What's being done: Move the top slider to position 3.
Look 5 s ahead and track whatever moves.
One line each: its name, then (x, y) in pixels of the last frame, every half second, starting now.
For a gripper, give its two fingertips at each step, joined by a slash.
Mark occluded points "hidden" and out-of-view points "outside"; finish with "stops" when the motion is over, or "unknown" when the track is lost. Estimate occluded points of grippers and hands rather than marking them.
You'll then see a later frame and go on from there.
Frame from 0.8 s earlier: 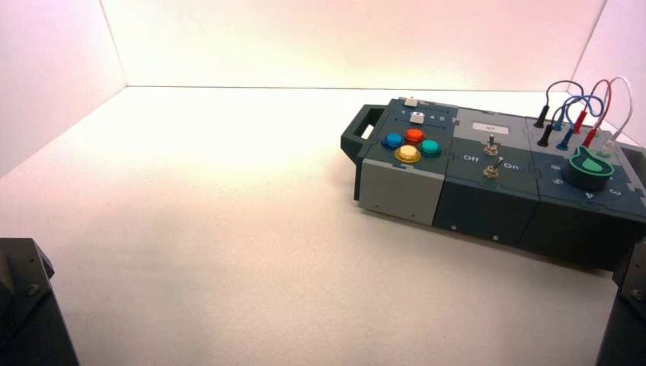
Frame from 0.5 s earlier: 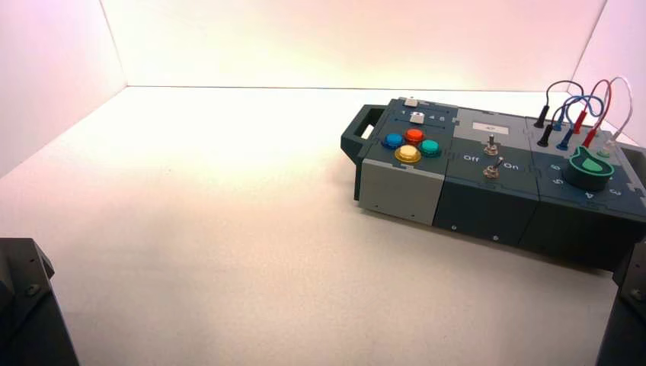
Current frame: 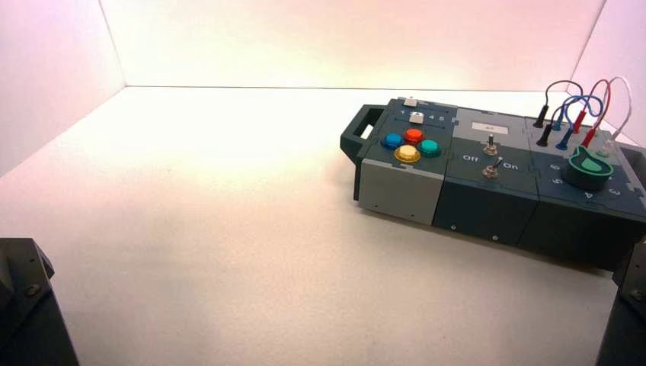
robot's right gripper: outside outside (418, 36)/(418, 36) (404, 61)/(404, 61) (399, 82)/(399, 82) (395, 85)/(396, 85) (395, 94)/(396, 94) (396, 94)/(396, 94) (399, 94)/(399, 94) (399, 93)/(400, 93) (404, 93)/(404, 93)

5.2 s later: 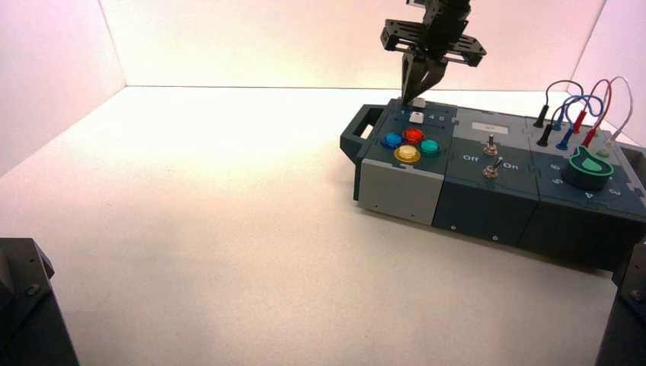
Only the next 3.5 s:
robot's right gripper: (404, 93)/(405, 93) (405, 95)/(405, 95) (406, 96)/(407, 96) (407, 97)/(408, 97) (408, 98)/(408, 98) (408, 95)/(408, 95) (409, 62)/(410, 62) (433, 74)/(433, 74)

